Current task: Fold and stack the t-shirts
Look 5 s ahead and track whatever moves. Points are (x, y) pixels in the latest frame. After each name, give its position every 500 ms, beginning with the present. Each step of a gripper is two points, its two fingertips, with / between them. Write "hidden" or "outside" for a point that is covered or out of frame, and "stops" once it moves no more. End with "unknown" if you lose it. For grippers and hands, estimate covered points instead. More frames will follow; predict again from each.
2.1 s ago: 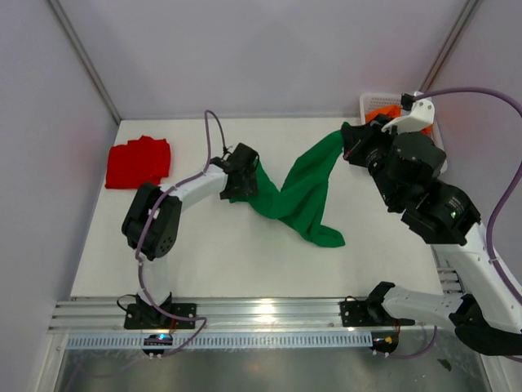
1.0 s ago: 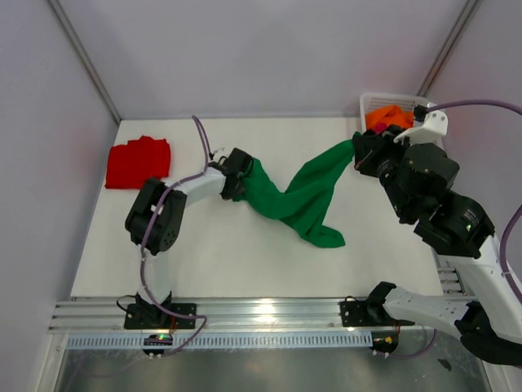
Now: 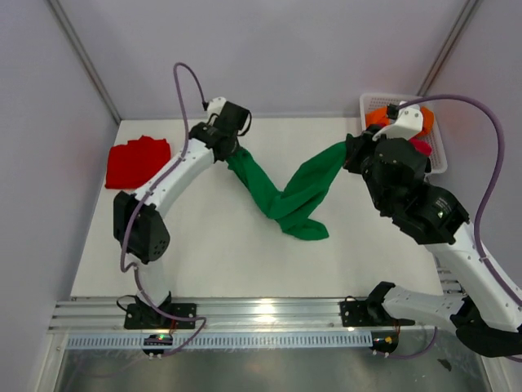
green t-shirt: (290, 191) (272, 165) (264, 154) (253, 158) (282, 199) (277, 197) (269, 202) (264, 201) stops
robot's left gripper: (226, 150)/(226, 150) (179, 83)/(179, 83) (148, 79)/(148, 79) (85, 69)/(85, 69) (178, 130)/(178, 130) (177, 144)/(177, 144) (170, 158)/(188, 155) (173, 152)/(192, 146) (182, 176)/(202, 170) (180, 175)/(200, 169) (174, 170)/(195, 163)
robot's right gripper: (349, 139)/(349, 139) (371, 117)/(371, 117) (394, 90)/(394, 90) (427, 84)/(427, 84) (382, 109)/(382, 109) (346, 136)/(356, 139) (325, 170)/(345, 174) (281, 223)/(298, 222) (270, 240)/(286, 242) (264, 243)/(280, 247) (263, 242)/(278, 246)

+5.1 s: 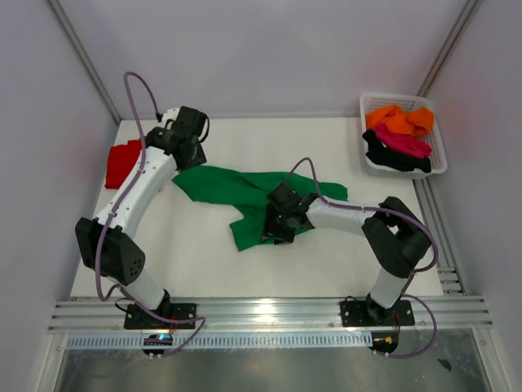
green t-shirt: (263, 201) (269, 210) (287, 232) (284, 237) (281, 242) (281, 243) (281, 243) (284, 244) (290, 245) (295, 247) (294, 250)
robot's left gripper: (173, 169)/(193, 162) (172, 172)/(193, 165) (178, 175)/(198, 168) (205, 185)/(224, 180) (251, 230)/(270, 231) (282, 242)/(300, 245) (296, 250)/(314, 256) (313, 254)/(331, 261) (311, 258)/(329, 265) (324, 263)/(324, 263) (324, 254)/(324, 254)
robot's right gripper: (262, 239)/(275, 243) (273, 238)/(273, 238) (313, 256)/(313, 256) (310, 258)/(325, 261) (318, 235)/(334, 241) (324, 231)/(338, 240) (326, 229)/(340, 238) (349, 224)/(361, 237) (380, 216)/(386, 232) (383, 214)/(390, 229) (374, 219)/(384, 233)

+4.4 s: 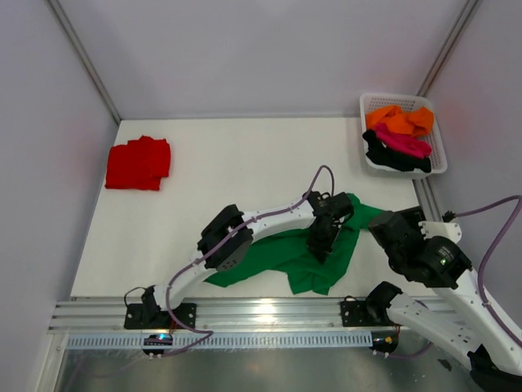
green t-shirt: (295, 247) (294, 250) (289, 244) (266, 223) (250, 213) (243, 210) (242, 211) (245, 213) stops
robot's left gripper: (323, 263)/(324, 263) (324, 256)/(324, 256) (294, 202)/(294, 202) (210, 149)/(210, 149) (177, 140)/(177, 140) (162, 137)/(162, 137) (167, 143)/(167, 143) (175, 146)/(175, 146) (175, 146)/(175, 146) (176, 147)/(176, 147) (176, 150)/(176, 150)
robot's right gripper: (383, 214)/(390, 229) (375, 219)/(384, 233) (368, 219)/(378, 233) (362, 220)/(373, 233) (355, 220)/(366, 232) (350, 228)/(362, 240) (306, 206)/(320, 210) (306, 202)/(320, 203) (302, 208)/(316, 207) (295, 214)/(308, 212) (300, 217)/(303, 216)

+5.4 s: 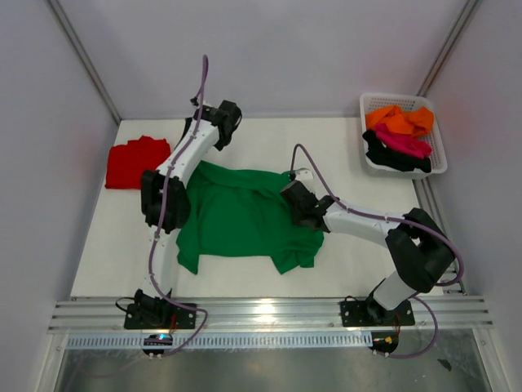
green t-shirt: (245, 214) (245, 214) (245, 214) (245, 214) (246, 211) (245, 199) (261, 171) (264, 156) (273, 169) (265, 193) (252, 205)
robot's left gripper: (176, 150)/(176, 150) (176, 151)/(176, 151) (177, 151)/(177, 151) (177, 152)/(177, 152) (178, 147)/(178, 147) (168, 122)/(168, 122) (127, 104)/(127, 104) (111, 102)/(111, 102) (115, 106)/(115, 106) (151, 111)/(151, 111) (181, 136)/(181, 136)
robot's right gripper: (298, 216)/(306, 214) (301, 217)/(312, 215) (298, 220)/(308, 217) (299, 213)/(299, 213) (291, 156)/(291, 156) (312, 125)/(312, 125) (378, 110)/(378, 110) (417, 102)/(417, 102) (465, 103)/(465, 103) (394, 101)/(394, 101) (325, 140)/(325, 140)

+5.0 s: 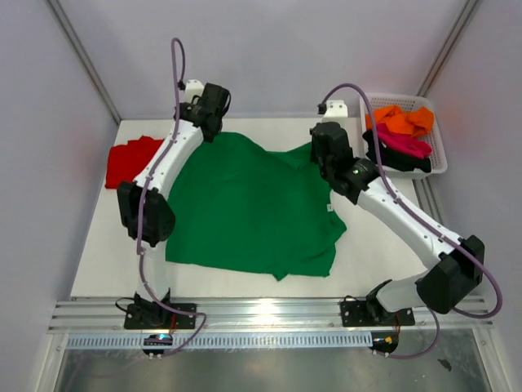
green t-shirt: (251, 206) (250, 214) (250, 216) (250, 216) (250, 216) (249, 217) (249, 217) (249, 217) (249, 217) (248, 218) (248, 223)
robot's left gripper: (179, 133)/(179, 133) (168, 145)/(194, 141) (177, 153)/(204, 151) (193, 170)/(220, 171) (193, 168)/(221, 168) (189, 157)/(218, 156) (189, 158)/(218, 156) (187, 160)/(217, 158) (187, 160)/(216, 158) (183, 155)/(214, 152) (181, 148)/(212, 144)
robot's right gripper: (321, 142)/(321, 142) (309, 165)/(321, 165) (300, 196)/(311, 196) (298, 244)/(309, 243) (295, 248)/(305, 248) (308, 267)/(318, 267) (304, 237)/(315, 237) (296, 242)/(307, 241) (294, 247)/(305, 246) (295, 249)/(305, 248) (296, 258)/(306, 258)

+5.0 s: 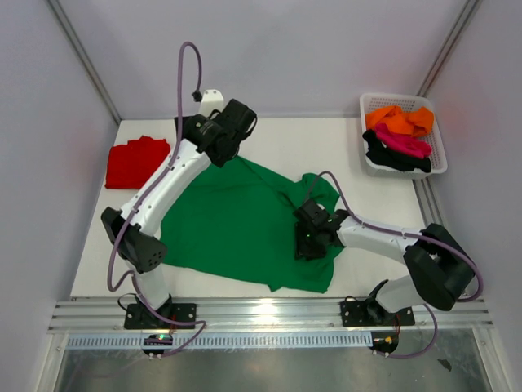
robot's left gripper: (181, 148)/(212, 144) (177, 146)/(209, 141) (178, 151)/(210, 146) (179, 152)/(211, 147) (178, 151)/(209, 146) (178, 152)/(209, 147) (176, 152)/(207, 148) (172, 167)/(203, 163) (172, 174)/(203, 169) stops
robot's right gripper: (297, 259)/(307, 259) (303, 262)/(313, 263) (304, 223)/(315, 222) (302, 225)/(312, 222) (303, 227)/(312, 223) (297, 217)/(306, 213) (298, 218)/(307, 214) (306, 214)/(308, 213) (308, 206)/(308, 206) (315, 154)/(315, 154) (318, 144)/(318, 144)

